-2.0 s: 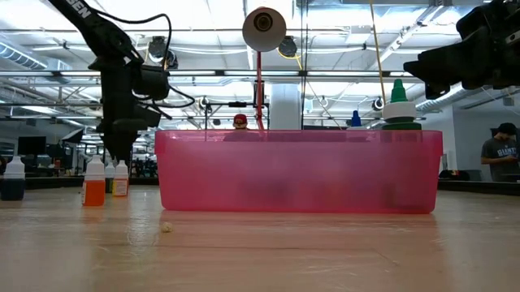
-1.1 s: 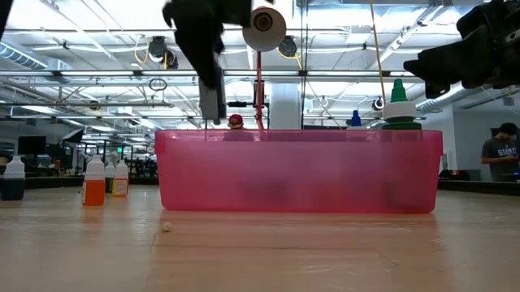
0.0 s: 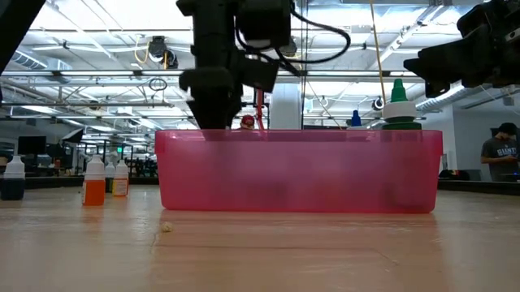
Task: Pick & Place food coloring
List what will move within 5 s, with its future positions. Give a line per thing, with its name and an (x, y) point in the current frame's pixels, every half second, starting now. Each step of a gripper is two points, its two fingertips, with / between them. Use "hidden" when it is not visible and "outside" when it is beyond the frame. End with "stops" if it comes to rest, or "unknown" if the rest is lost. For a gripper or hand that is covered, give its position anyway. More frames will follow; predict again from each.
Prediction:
large purple-capped food coloring bottle: hidden hidden hidden hidden hidden hidden hidden hidden (50, 19) (147, 42) (204, 113)
robot's left gripper: (226, 154)/(221, 156) (162, 100)/(162, 85) (7, 50)/(24, 38) outside outside outside outside outside outside (169, 29)/(183, 15) (201, 117)/(213, 112)

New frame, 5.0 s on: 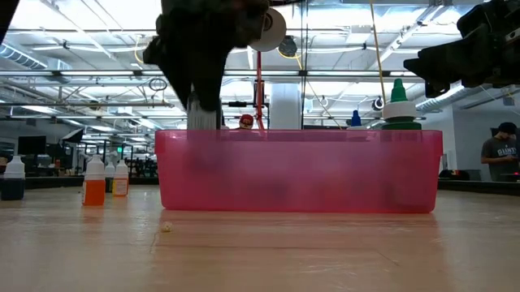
large purple-capped food coloring bottle: (204, 113) (189, 143) stops
robot's left gripper: (201, 117)/(213, 112) (182, 140)/(196, 139) (183, 134)/(199, 129) (186, 74)/(203, 66) (183, 100)/(202, 100) (182, 150)/(200, 150) (186, 170)/(202, 168) (188, 174)/(205, 172) (187, 192)/(202, 194) (183, 184)/(198, 186) (184, 184)/(198, 186)

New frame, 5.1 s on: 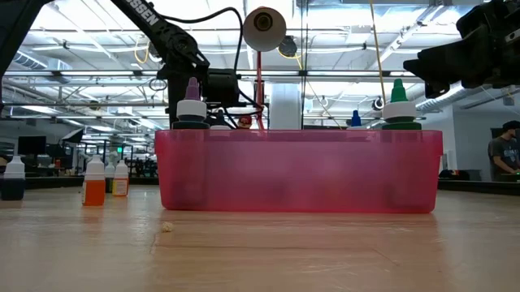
small blue food coloring bottle: hidden hidden hidden (239, 4) (241, 90) (244, 149) (238, 175) (237, 182) stops
robot's left gripper: (185, 184)/(198, 186) (189, 184)/(193, 185) (198, 114)/(201, 111) (246, 9)/(248, 3) (250, 96)/(252, 94) (252, 158)/(254, 158) (249, 181)/(252, 181) (249, 182)/(253, 182) (244, 188)/(248, 188) (244, 186)/(252, 184) (255, 80)/(264, 64)

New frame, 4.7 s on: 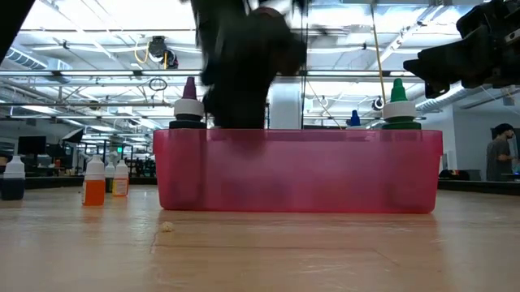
small green food coloring bottle: (110, 178) (110, 178) (110, 178) (110, 178) (110, 178) (110, 178) (144, 130) (208, 62) (272, 55) (289, 133) (301, 172)
robot's left gripper: (257, 156)/(267, 149) (190, 69)/(197, 60) (123, 117)/(138, 117) (111, 163)/(124, 167) (108, 186)/(121, 190) (105, 187)/(118, 190) (115, 183)/(118, 184) (231, 30)/(234, 25) (283, 59)/(285, 56) (298, 147)/(300, 148) (306, 180)/(308, 181)

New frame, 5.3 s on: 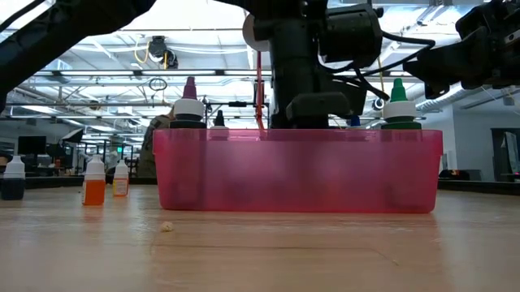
small orange food coloring bottle: (94, 182) (94, 182) (94, 182) (94, 182) (94, 182) (94, 182) (95, 179) (96, 171) (97, 164) (146, 70) hidden
robot's left gripper: (305, 184)/(310, 186) (304, 153)/(311, 153) (243, 54)/(244, 43) (175, 35)/(177, 17) (109, 108)/(99, 114) (95, 169)/(82, 185) (107, 193)/(96, 209) (106, 194)/(98, 209) (103, 199)/(101, 203) (129, 85)/(127, 85) outside

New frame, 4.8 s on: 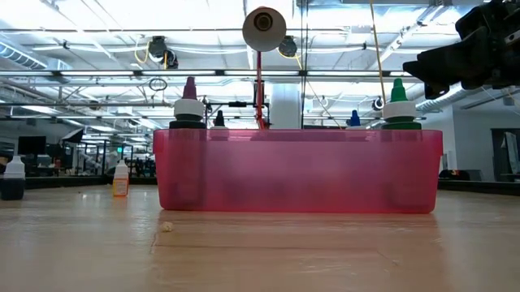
small orange food coloring bottle: hidden (305, 67) (309, 125) (313, 169) (319, 183) (322, 186) stops
robot's left gripper: outside (319, 52)/(321, 48) (322, 150)/(324, 150) (324, 191)/(326, 192) (320, 194)/(327, 195) (317, 112)/(326, 98) (205, 36)/(209, 24) (121, 125)/(135, 124) (126, 163)/(141, 160) (125, 178)/(141, 173) (115, 190)/(131, 188)

